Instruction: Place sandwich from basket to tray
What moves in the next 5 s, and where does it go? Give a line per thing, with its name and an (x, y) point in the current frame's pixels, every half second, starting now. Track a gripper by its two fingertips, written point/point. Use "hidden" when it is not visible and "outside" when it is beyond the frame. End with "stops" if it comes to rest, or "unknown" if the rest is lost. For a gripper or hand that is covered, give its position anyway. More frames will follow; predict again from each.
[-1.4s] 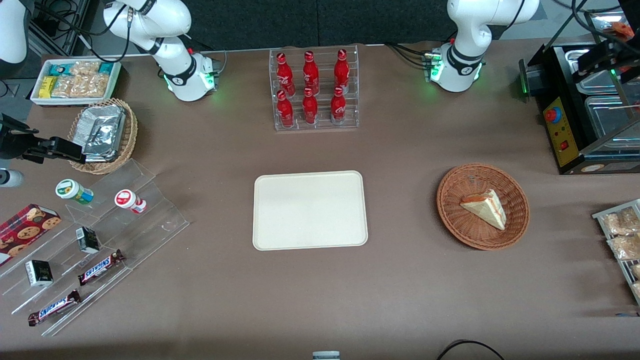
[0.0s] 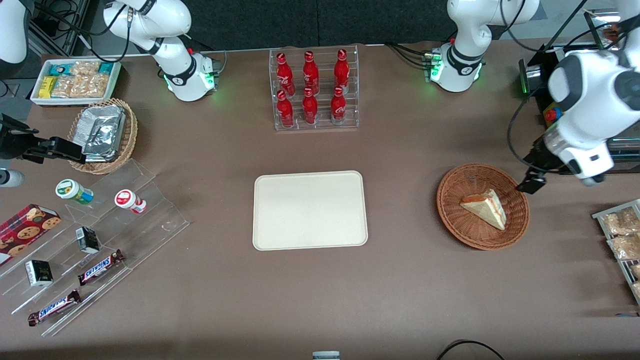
triangular sandwich: (486, 208) (486, 208) (486, 208) (486, 208) (484, 208) (474, 200) (439, 192) (372, 203) (340, 210) (332, 211) (331, 211)
gripper: (521, 188)/(528, 162) (497, 197)/(506, 172) (492, 206)/(500, 182) (487, 210)/(496, 187) (486, 206)/(490, 193) (480, 196)/(484, 190) (443, 182)/(447, 179) (366, 187)/(370, 185) (332, 193)/(336, 192) (333, 200)/(338, 200) (324, 204)/(344, 200)

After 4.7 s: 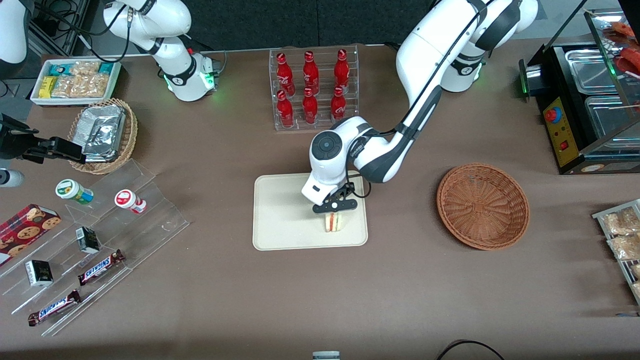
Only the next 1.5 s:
gripper: (331, 201)/(337, 200) (323, 201)/(350, 196) (382, 184)/(415, 170) (483, 141)/(522, 126)

